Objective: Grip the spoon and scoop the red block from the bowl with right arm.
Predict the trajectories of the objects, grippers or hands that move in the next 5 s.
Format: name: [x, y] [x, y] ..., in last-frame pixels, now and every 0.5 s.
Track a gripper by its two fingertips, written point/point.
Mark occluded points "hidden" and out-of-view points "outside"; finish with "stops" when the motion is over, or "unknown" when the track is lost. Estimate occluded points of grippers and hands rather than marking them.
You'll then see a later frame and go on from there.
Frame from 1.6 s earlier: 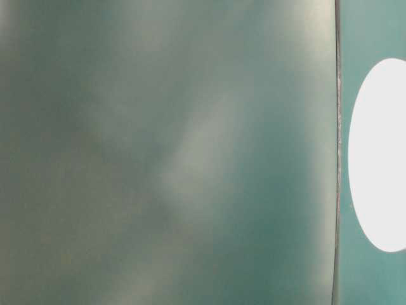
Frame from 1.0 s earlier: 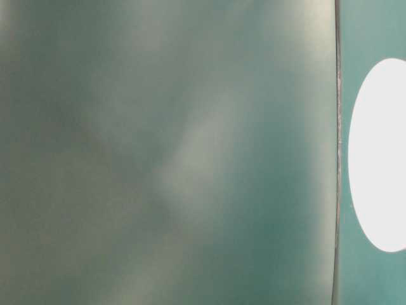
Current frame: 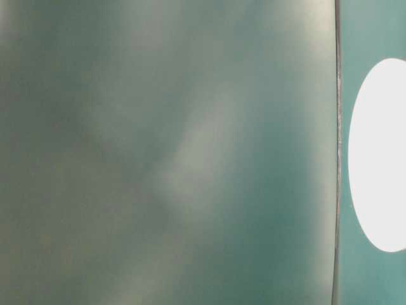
red plastic spoon: hidden [388, 10] [275, 16] [229, 19] [255, 42] [297, 64] [340, 86] [351, 82] [363, 78] [371, 93] [374, 97]
black robot gripper: outside outside outside outside [228, 20]/[236, 13] [269, 46]/[275, 38] [310, 73]/[314, 64] [323, 72]/[327, 63] [336, 70]/[340, 62] [346, 83]/[351, 75] [351, 87]/[355, 79]

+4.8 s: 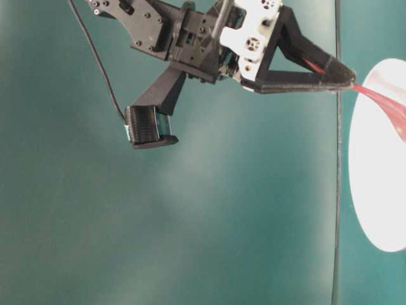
red plastic spoon: [374, 97] [374, 96] [375, 96] [377, 115] [365, 158] [357, 165] [345, 167] [328, 161] [299, 155] [257, 149] [221, 136]
small red-orange block: hidden hidden hidden hidden [402, 225] [399, 228] [385, 228] [361, 225] [324, 218] [271, 208] [226, 192]
black robot gripper: [351, 88]/[355, 79] [350, 87]/[355, 78] [350, 88]/[355, 79] [356, 107]/[361, 99] [341, 147]/[346, 139] [333, 156]/[338, 149] [321, 157]/[327, 150] [306, 150]/[311, 142] [280, 142]/[286, 135] [242, 133]/[249, 127] [208, 118]/[216, 114]

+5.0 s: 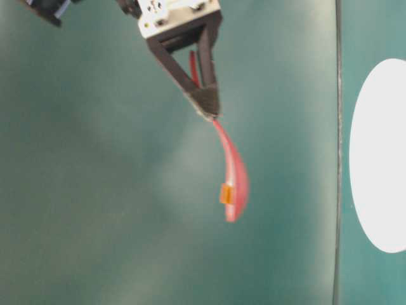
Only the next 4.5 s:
red plastic spoon: [224, 138] [190, 111] [180, 97] [211, 105] [241, 113] [228, 111] [214, 108] [206, 107] [208, 106] [211, 105]
small red-orange block: [229, 194] [191, 168] [181, 154] [218, 162] [255, 169] [240, 168] [224, 166] [215, 165] [217, 165] [219, 164]
black robot gripper: [211, 120]/[218, 116] [178, 92]/[187, 89] [168, 78]/[178, 75] [197, 86]/[206, 82] [225, 95]/[234, 90] [212, 92]/[221, 88] [198, 90]/[208, 86] [191, 88]/[200, 85] [192, 88]/[201, 85] [194, 88]/[203, 84]

